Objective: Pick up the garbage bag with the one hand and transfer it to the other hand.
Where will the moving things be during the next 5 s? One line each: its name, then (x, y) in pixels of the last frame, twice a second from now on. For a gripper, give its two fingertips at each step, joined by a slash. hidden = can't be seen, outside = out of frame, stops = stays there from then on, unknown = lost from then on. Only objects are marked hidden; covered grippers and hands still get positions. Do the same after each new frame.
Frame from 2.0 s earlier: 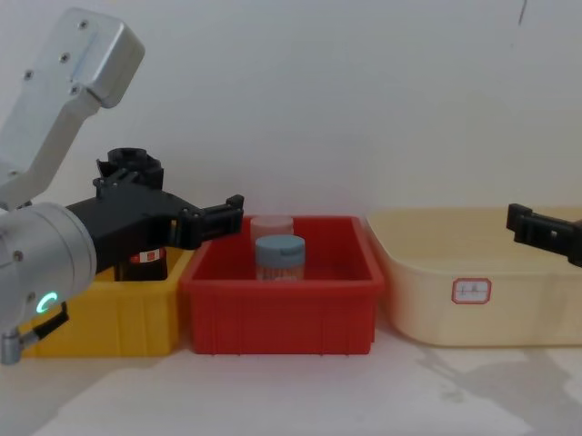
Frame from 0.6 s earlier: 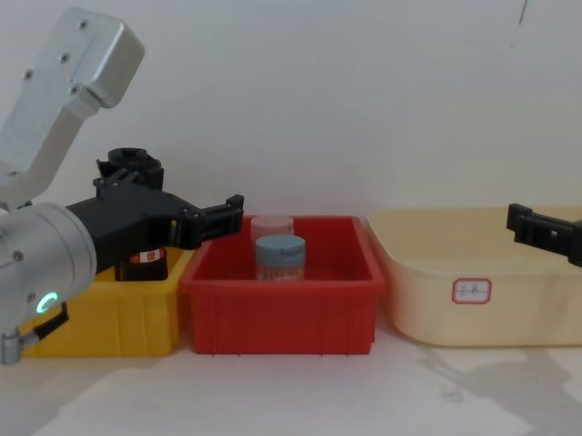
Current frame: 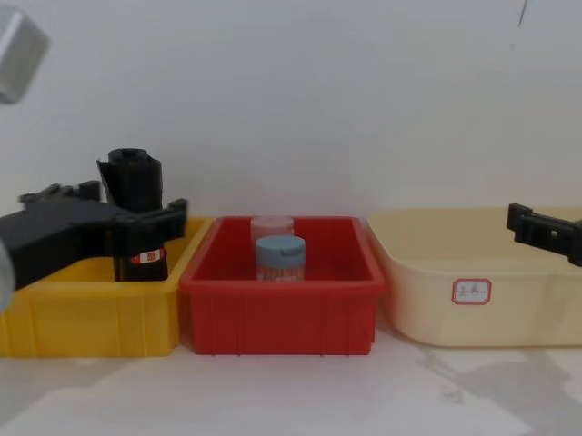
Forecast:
black garbage bag roll: (138, 243) (138, 243) (138, 243) (138, 243) (138, 243) (141, 242) (151, 242) (153, 235) (165, 180) (222, 152) (279, 124)
left gripper: (181, 215)/(90, 193) (115, 212)/(21, 201) (137, 210)/(50, 201) (158, 209)/(78, 201) (178, 207)/(107, 200) (191, 204)/(128, 198) (185, 203)/(150, 198) (185, 197)/(153, 193) (199, 140)/(166, 135) (255, 107)/(225, 105) (311, 75)/(285, 76)
right gripper: (513, 217)/(580, 210) (513, 217)/(580, 210) (513, 217)/(580, 210) (513, 217)/(580, 210) (513, 217)/(580, 210) (513, 217)/(580, 210) (513, 217)/(580, 210) (512, 216)/(580, 209) (486, 198)/(562, 190) (458, 189)/(526, 177) (430, 179)/(489, 163)

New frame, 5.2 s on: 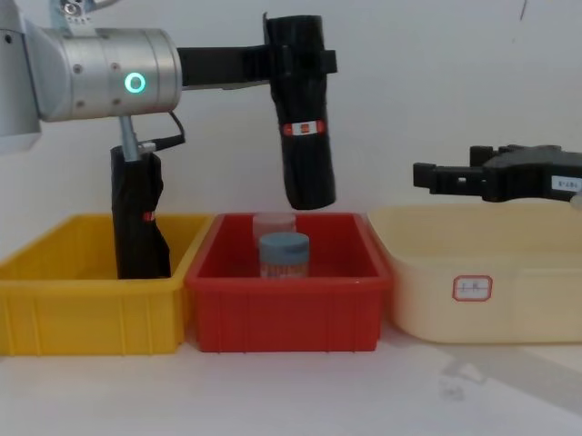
black garbage bag roll: (302, 113) (336, 119) (360, 124) (369, 126) (371, 135) (372, 144) (374, 138) (380, 132) (400, 134) (441, 148) (509, 148)
left gripper: (333, 62)/(309, 64) (367, 68)/(343, 70) (391, 72)/(366, 75) (400, 74)/(375, 76) (401, 83)/(376, 86) (402, 92)/(376, 94) (408, 92)/(370, 94) (397, 86)/(351, 92) (361, 66)/(308, 78) (317, 41)/(257, 58) (283, 36)/(222, 54)
right gripper: (418, 175)/(475, 158) (393, 181)/(445, 165) (370, 187)/(420, 174) (352, 194)/(402, 188) (344, 186)/(390, 182) (341, 177)/(376, 175) (342, 170)/(371, 169) (349, 160)/(375, 159) (372, 157)/(397, 157) (414, 170)/(440, 169) (482, 170)/(510, 169)

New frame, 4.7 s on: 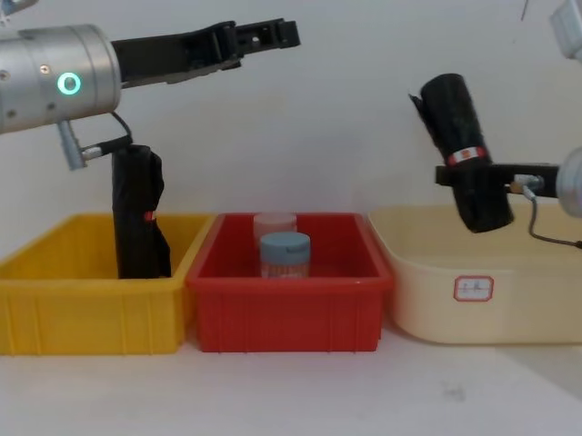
black garbage bag roll: (465, 153) (539, 145) (543, 259) stops
left gripper: (296, 34)/(236, 51) (274, 37)/(214, 56) (272, 45)/(213, 64) stops
right gripper: (438, 175)/(465, 173) (511, 166)/(540, 165) (535, 157)/(580, 158) (519, 153)/(578, 150) (459, 155)/(520, 144) (391, 171)/(447, 156) (337, 195)/(387, 178) (283, 218)/(327, 200) (257, 233)/(296, 214) (252, 245)/(287, 226) (255, 258)/(286, 240)

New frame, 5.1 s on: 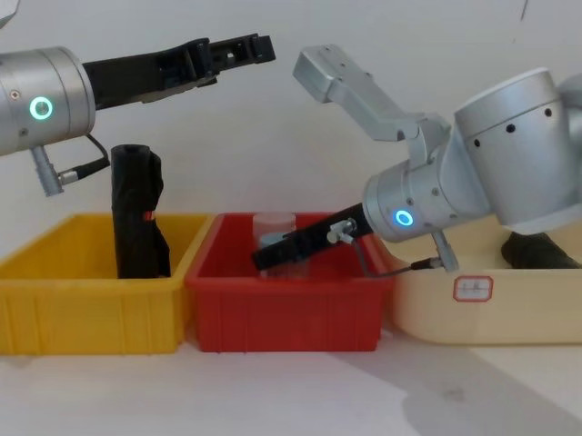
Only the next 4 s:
toothpick jar with blue lid: (283, 275) (289, 273) (299, 242) (340, 172) (420, 124) (447, 260) hidden hidden hidden
right gripper: (256, 261)/(286, 243) (263, 257)/(285, 243) (275, 220)/(296, 210) (320, 143)/(344, 134) (405, 90)/(434, 81) (459, 97)/(511, 102) (447, 85)/(500, 90) (428, 82)/(489, 91) (396, 102)/(457, 103)

